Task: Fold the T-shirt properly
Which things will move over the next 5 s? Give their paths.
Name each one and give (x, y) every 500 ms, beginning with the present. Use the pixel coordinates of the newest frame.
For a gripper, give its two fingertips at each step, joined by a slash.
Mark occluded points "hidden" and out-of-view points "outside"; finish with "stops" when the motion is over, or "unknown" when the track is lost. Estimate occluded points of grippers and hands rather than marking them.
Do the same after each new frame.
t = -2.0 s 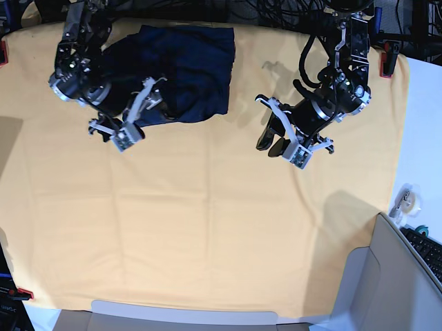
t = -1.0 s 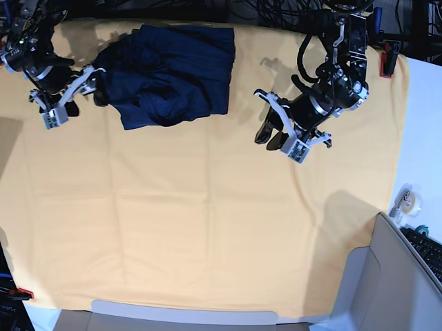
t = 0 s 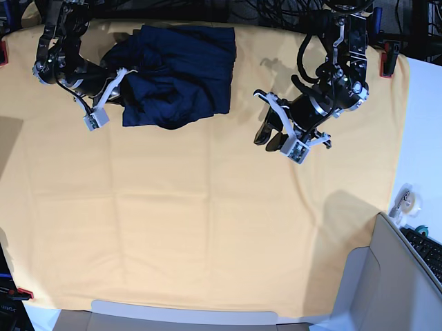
navy blue T-shirt: (173, 74) (176, 72) (178, 71) (178, 71) (179, 71) (182, 72) (186, 73) (189, 74) stops
robot's right gripper: (138, 93)/(135, 94) (137, 86)/(134, 88) (138, 86)/(133, 89) (141, 81)/(132, 86) (144, 74)/(129, 83) (164, 70)/(163, 71) (193, 63)/(192, 64) (213, 65)/(213, 66) (224, 57)/(223, 59) (225, 58)/(217, 78) (238, 86)/(229, 107)

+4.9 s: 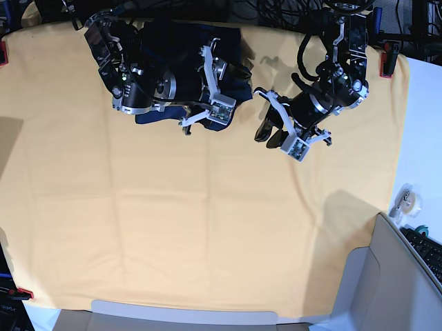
robot's left gripper: (265, 140)/(256, 134) (265, 139)/(256, 133) (265, 139)/(256, 133) (265, 139)/(256, 133) (245, 117)/(239, 110) (198, 72)/(198, 71) (201, 61)/(201, 60) (207, 36)/(207, 35) (203, 62)/(202, 61) (167, 61)/(167, 60) (155, 54)/(155, 53)
robot's right gripper: (241, 74)/(233, 95) (162, 108)/(162, 108) (169, 64)/(169, 65) (161, 75)/(161, 75) (126, 108)/(125, 108) (140, 87)/(140, 87) (154, 101)/(154, 102) (151, 109)/(151, 109) stops

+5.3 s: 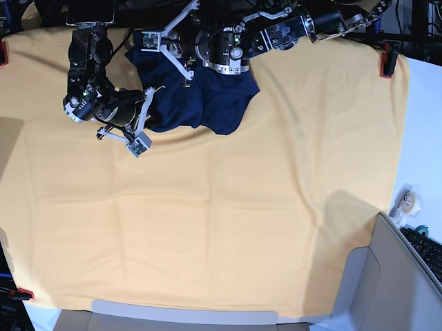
robot's left gripper: (170, 31)/(170, 30) (159, 45)/(159, 44) (212, 68)/(212, 67) (235, 45)/(234, 45) (246, 83)/(245, 82) (258, 102)/(257, 101) (272, 115)/(267, 108) (281, 107)/(275, 100) (287, 101)/(281, 94) (301, 71)/(290, 60) (297, 67)/(284, 57)
robot's right gripper: (153, 110)/(153, 110) (153, 110)/(153, 110) (153, 110)/(153, 110) (154, 111)/(153, 111) (154, 111)/(154, 111) (151, 113)/(146, 116) (130, 128)/(110, 136) (150, 119)/(134, 122) (171, 105)/(155, 110) (163, 104)/(160, 105) (163, 103)/(160, 104)

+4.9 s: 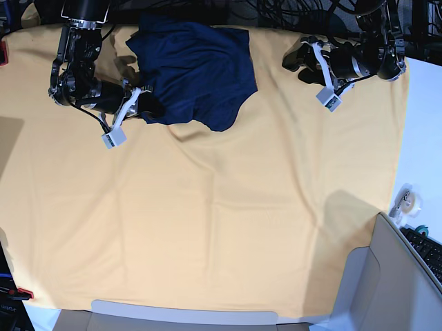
navy blue T-shirt: (194, 72) (194, 72) (193, 72) (194, 71) (197, 74) (203, 81) (209, 89) (208, 94) (204, 99) (205, 99) (200, 103)
robot's left gripper: (300, 67)/(287, 56) (263, 51)/(251, 35) (247, 44)/(236, 30) (244, 51)/(233, 39) (251, 53)/(241, 43) (247, 50)/(242, 46) (264, 72)/(262, 71) (247, 114)/(246, 112) (245, 135)/(244, 134) (224, 136)/(223, 134) (208, 150)/(207, 148)
robot's right gripper: (163, 103)/(160, 104) (163, 103)/(160, 104) (163, 103)/(160, 104) (164, 102)/(161, 103) (164, 102)/(161, 103) (165, 100)/(162, 101) (164, 102)/(161, 103) (163, 101)/(160, 102) (166, 79)/(163, 81) (189, 70)/(186, 72) (190, 66)/(187, 68)

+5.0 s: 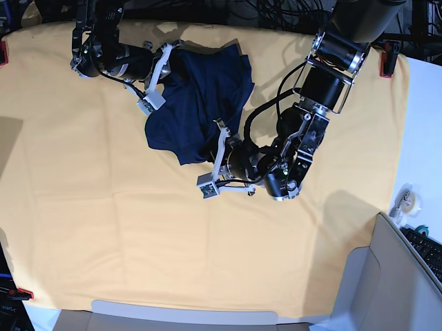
robot's left gripper: (208, 150)/(207, 148) (209, 152)/(207, 148) (225, 183)/(218, 171) (252, 149)/(251, 147) (220, 81)/(219, 81) (233, 71)/(233, 71) (253, 72)/(253, 72) (286, 117)/(286, 116) (276, 121)/(276, 120) (350, 69)/(350, 68) (341, 2)/(341, 2)
robot's right gripper: (190, 66)/(187, 68) (186, 65)/(182, 68) (158, 77)/(147, 81) (141, 98)/(132, 101) (168, 86)/(168, 86) (185, 61)/(185, 61) (179, 70)/(179, 70) (177, 71)/(177, 71) (141, 102)/(140, 102) (99, 44)/(99, 44) outside

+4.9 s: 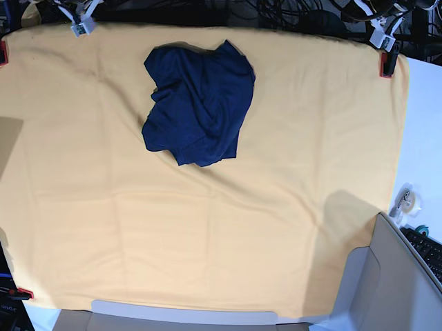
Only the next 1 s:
robot's left gripper: (344, 12)/(344, 12) outside outside

